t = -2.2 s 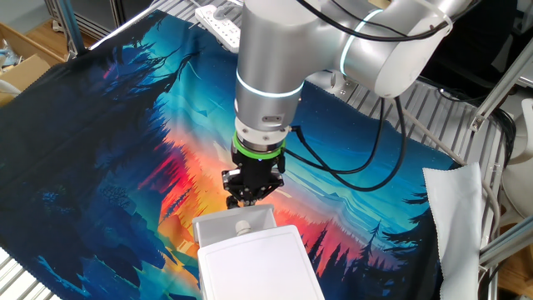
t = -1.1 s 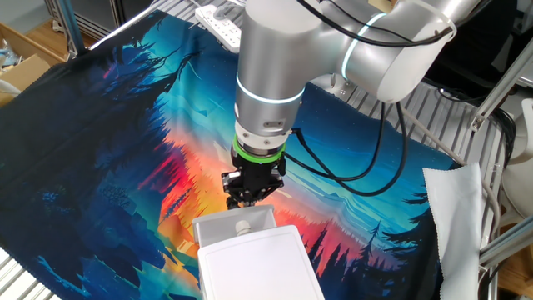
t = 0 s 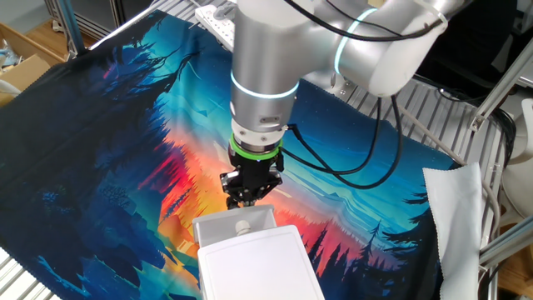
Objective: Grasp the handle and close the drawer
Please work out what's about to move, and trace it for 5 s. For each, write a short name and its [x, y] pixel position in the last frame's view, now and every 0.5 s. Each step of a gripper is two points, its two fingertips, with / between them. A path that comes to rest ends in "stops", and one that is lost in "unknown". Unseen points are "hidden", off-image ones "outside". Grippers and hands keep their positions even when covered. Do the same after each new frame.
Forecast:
white plastic drawer: [237, 234] [237, 234] [237, 235] [238, 237] [238, 241] [239, 246] [240, 248] [240, 250] [241, 252] stops
gripper: [249, 205]/[249, 205] [249, 204]/[249, 204] [249, 205]/[249, 205] [253, 207]/[253, 207] [260, 212]/[260, 212] [261, 216]/[261, 216] [262, 219]/[262, 219] [265, 221]/[265, 221] [267, 223]/[267, 223] stops

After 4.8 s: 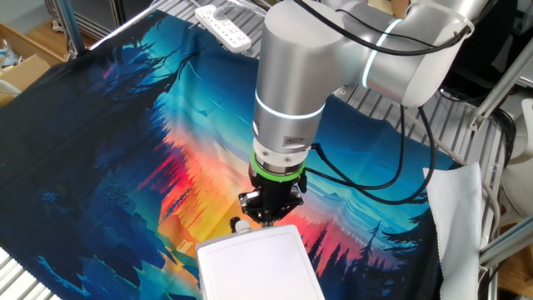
gripper: [267, 226]/[267, 226] [268, 228]/[268, 228] [270, 230]/[270, 230] [271, 232]/[271, 232] [272, 235]/[272, 235] [273, 236]/[273, 236] [272, 239]/[272, 239] [275, 242]/[275, 242] [275, 243]/[275, 243] [276, 246]/[276, 246] [277, 247]/[277, 247]

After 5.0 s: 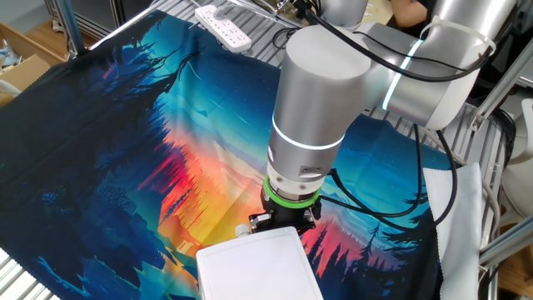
gripper: [277, 247]/[277, 247] [279, 248]/[279, 248] [279, 248]/[279, 248] [279, 249]/[279, 249] [280, 249]/[280, 249] [280, 249]/[280, 249] [278, 248]/[278, 248] [278, 237]/[278, 237] [277, 233]/[277, 233] [277, 219]/[277, 219] [269, 213]/[269, 213]

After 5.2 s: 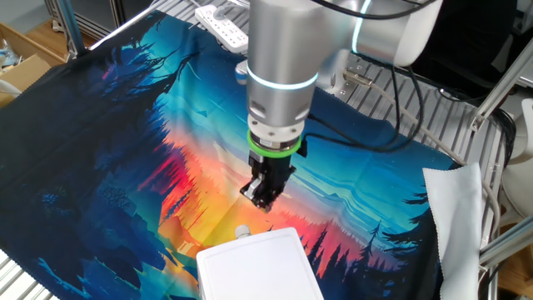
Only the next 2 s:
gripper: [267, 207]/[267, 207] [264, 197]/[264, 197] [262, 186]/[262, 186] [260, 178]/[260, 178] [259, 175]/[259, 175]

